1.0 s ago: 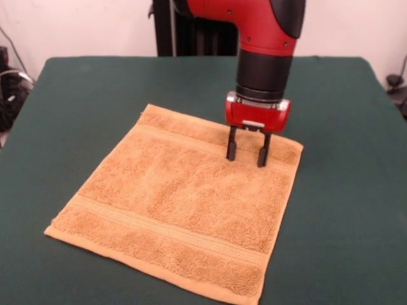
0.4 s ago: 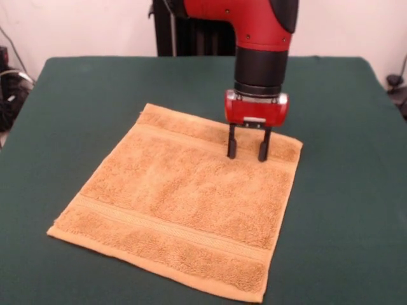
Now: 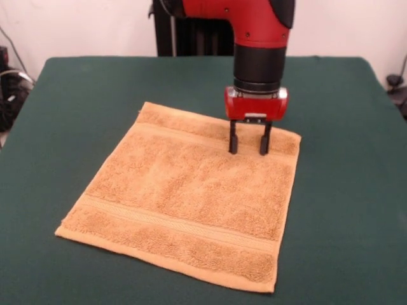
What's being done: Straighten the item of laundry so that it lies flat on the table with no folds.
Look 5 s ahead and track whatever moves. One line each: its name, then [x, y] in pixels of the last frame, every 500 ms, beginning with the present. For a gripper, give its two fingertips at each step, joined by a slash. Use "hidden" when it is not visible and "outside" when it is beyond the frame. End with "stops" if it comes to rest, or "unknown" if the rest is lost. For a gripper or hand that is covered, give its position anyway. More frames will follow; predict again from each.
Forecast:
orange towel: [193, 190] [194, 188] [194, 186] [192, 184] [190, 183] [188, 182] [187, 182] [187, 182] [186, 182] stops
gripper: [265, 152]/[243, 151] [265, 147]/[243, 148] [262, 143]/[240, 145] [256, 139]/[235, 142] [251, 136]/[232, 141] [247, 134]/[228, 140] [246, 134]/[228, 140] [246, 134]/[229, 141] [243, 133]/[225, 140] [238, 131]/[222, 139] [238, 131]/[222, 139]

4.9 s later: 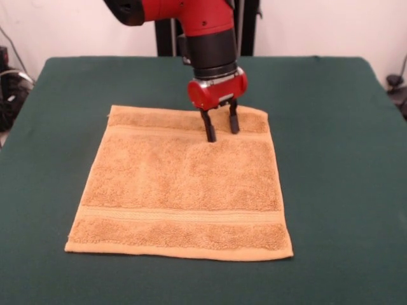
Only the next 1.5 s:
gripper: [238, 131]/[222, 139] [237, 130]/[221, 137] [220, 100]/[203, 107] [196, 29]/[174, 33]

